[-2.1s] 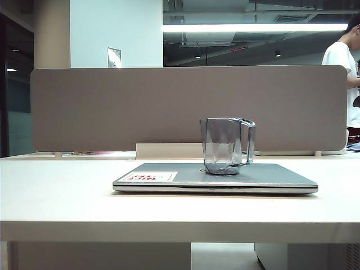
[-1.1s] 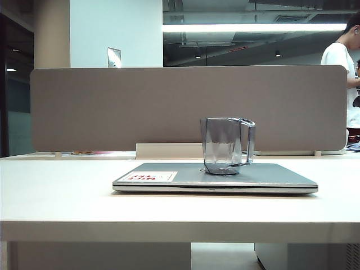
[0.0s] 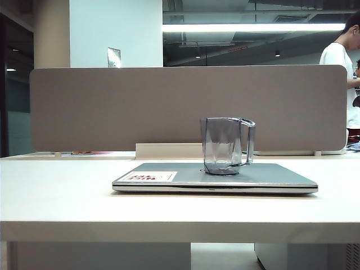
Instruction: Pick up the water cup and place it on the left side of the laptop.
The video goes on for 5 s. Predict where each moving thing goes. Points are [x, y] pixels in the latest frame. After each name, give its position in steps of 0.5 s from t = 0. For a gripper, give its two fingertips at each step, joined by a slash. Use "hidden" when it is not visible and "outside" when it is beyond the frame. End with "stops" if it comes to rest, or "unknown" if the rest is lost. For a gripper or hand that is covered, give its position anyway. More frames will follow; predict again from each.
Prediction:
clear glass cup with handle: [225, 146] [225, 146] [225, 146] [225, 146] [224, 146] [222, 145] [225, 145] [225, 146] [196, 133] [153, 112] [116, 118]
robot's right gripper: outside [359, 55]/outside [276, 106]/[278, 106] [237, 130]/[252, 132] [240, 134]/[256, 136] [245, 140]/[260, 141] [252, 134]/[268, 135] [251, 135]/[255, 135] [248, 127]/[249, 127] [187, 98]/[188, 98] [132, 105]/[134, 106]

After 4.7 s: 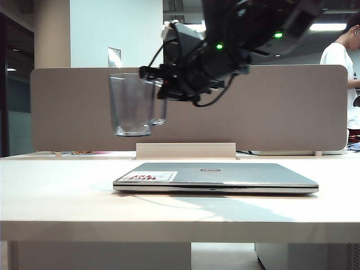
clear glass cup with handle: [135, 104] [104, 127] [92, 142] [87, 148] [88, 158] stops
robot's right gripper: [160, 95]/[161, 96] [120, 118]/[122, 118] [114, 135]/[116, 135] [109, 137]/[110, 137] [110, 146]/[112, 146] [108, 148]/[114, 149] [108, 154]/[115, 155] [109, 145]/[117, 146] [115, 152]/[122, 153] [141, 104]/[142, 104] [198, 83]/[199, 84]

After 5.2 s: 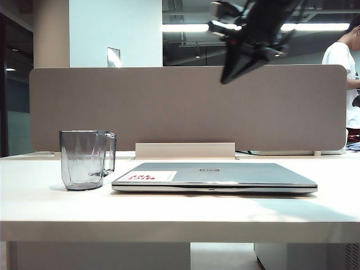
robot's left gripper: outside outside outside [8, 82]/[8, 82] [39, 89]/[39, 89] [53, 126]/[53, 126] [71, 86]/[71, 86] [93, 106]/[93, 106] [70, 120]/[76, 120] [67, 124]/[73, 124] [71, 145]/[72, 145]
robot's right gripper: [222, 82]/[222, 82] [271, 66]/[271, 66] [303, 57]/[303, 57] [319, 35]/[320, 36] [321, 37]/[321, 38] stops

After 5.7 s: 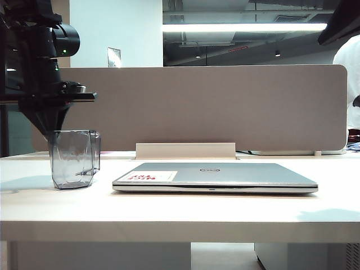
clear glass cup with handle: [74, 159] [62, 147] [60, 144] [55, 144] [48, 149] [44, 158] stops
robot's left gripper: [55, 145]/[55, 145] [44, 132]/[44, 132] [38, 132]/[38, 132] [37, 132]/[37, 131] [27, 140]/[27, 139] [21, 145]/[21, 145] [21, 145]/[21, 145] [21, 146]/[25, 145] [20, 138]/[35, 136] outside/[14, 98] outside

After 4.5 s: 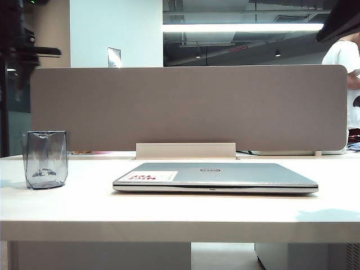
clear glass cup with handle: [46, 160] [46, 160] [46, 160] [46, 160] [47, 160] [50, 160] [50, 160] [58, 156] [83, 151] [77, 141] [81, 153]
robot's left gripper: outside/[15, 98] outside [5, 134]/[9, 134] [24, 159]/[29, 159] [36, 150]/[40, 151] [43, 146]/[46, 146] [50, 155]/[51, 155] [55, 151]/[55, 151] [69, 154]/[70, 154] [53, 134]/[53, 134] [61, 149]/[61, 149]

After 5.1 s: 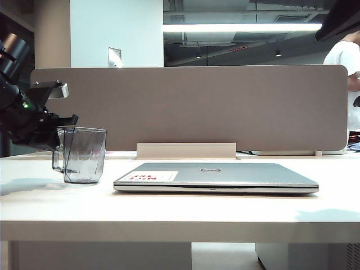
robot's left gripper: [60, 150]/[60, 150] [61, 155]/[61, 155] [53, 169]/[58, 169] [48, 171]/[56, 171] [38, 143]/[45, 143] [26, 125]/[32, 125] [12, 145]/[18, 143] [23, 147]/[29, 145] [30, 138]/[35, 135] outside outside
robot's right gripper: [319, 35]/[320, 36] [319, 36]/[320, 36] [319, 36]/[320, 36] [319, 36]/[320, 36] [328, 41]/[328, 41] outside outside outside stops

